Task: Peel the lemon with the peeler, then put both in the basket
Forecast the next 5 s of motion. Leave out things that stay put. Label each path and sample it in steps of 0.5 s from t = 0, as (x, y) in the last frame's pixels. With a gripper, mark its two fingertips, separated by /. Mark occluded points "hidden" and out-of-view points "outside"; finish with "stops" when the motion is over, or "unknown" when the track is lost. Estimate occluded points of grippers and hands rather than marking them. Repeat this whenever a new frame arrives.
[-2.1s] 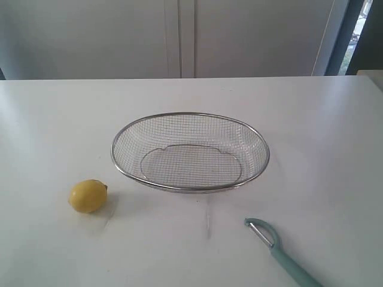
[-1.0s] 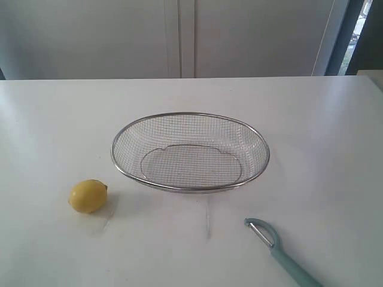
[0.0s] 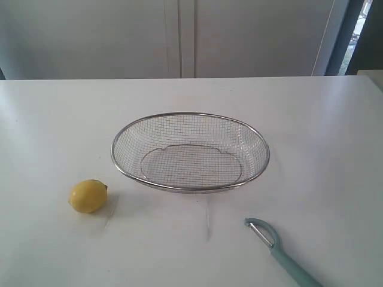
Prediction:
robot's right gripper: outside outside outside (345, 201)/(345, 201) (314, 220)/(314, 220) (298, 246)/(299, 246) (294, 272)/(308, 262) (295, 268)/(311, 257) (292, 281)/(313, 268) outside/(313, 276) outside/(310, 281)

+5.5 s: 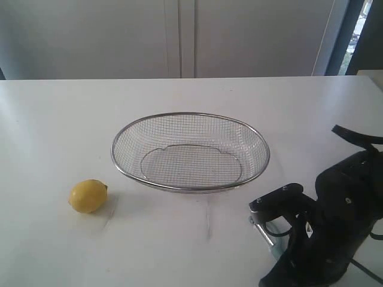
teal peeler: (285, 258) (288, 259) (293, 256) (297, 238) (294, 206) (291, 178) (288, 175) (286, 173) (284, 170) (283, 167) (280, 161)
robot's right gripper: outside/(306, 285) outside/(304, 283) outside/(315, 286) (305, 277)/(323, 268) (294, 230)/(311, 222) (295, 210)/(312, 201) (295, 210)/(312, 200) (294, 209)/(311, 199) (289, 202)/(305, 193) (287, 199)/(303, 189) (283, 189)/(300, 180)

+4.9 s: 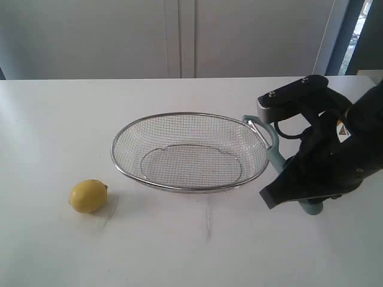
teal peeler: (282, 164) (271, 139) (267, 133) stops
robot's left gripper: outside outside outside outside outside outside outside outside outside outside (21, 169)/(23, 169)
robot's right gripper: (286, 196)/(302, 186) (274, 172)/(290, 163) (269, 165)/(286, 157) stops

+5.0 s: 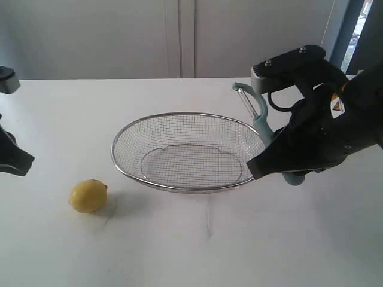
yellow lemon: (88, 196) (88, 196) (88, 196) (88, 196) (88, 196) (88, 196) (87, 191) (85, 162) (105, 139) (125, 117) (144, 99)
robot's left gripper: (21, 169)/(23, 169) (57, 172)/(59, 173) (70, 177)/(82, 188) (77, 182)/(98, 206) (80, 190)/(100, 214) (81, 192)/(99, 213) (80, 193)/(97, 214) (70, 153)/(89, 177) (67, 133)/(87, 157) (124, 112)/(140, 137) (145, 95)/(159, 122)

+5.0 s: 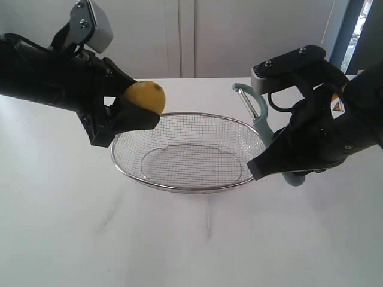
yellow lemon: (144, 99) (145, 99) (145, 99) (145, 99) (146, 97) (148, 89) (151, 78) stops
teal peeler: (267, 134) (264, 129) (264, 118) (248, 113) (226, 118) (212, 118) (203, 117) (193, 123) (183, 129) (187, 116) (192, 102)
robot's left gripper: (145, 95)/(159, 122) (146, 96)/(160, 123) (146, 96)/(160, 123) (146, 96)/(160, 123) (146, 96)/(160, 123) (154, 77)/(169, 103) (154, 76)/(170, 102) stops
robot's right gripper: (270, 166)/(287, 158) (267, 161)/(283, 153) (274, 143)/(290, 136) (243, 141)/(257, 138) (217, 144)/(229, 145) (208, 145)/(219, 148) (198, 138)/(208, 142) (178, 146)/(187, 152) (175, 147)/(185, 153) (177, 137)/(187, 142) (186, 121)/(195, 126)

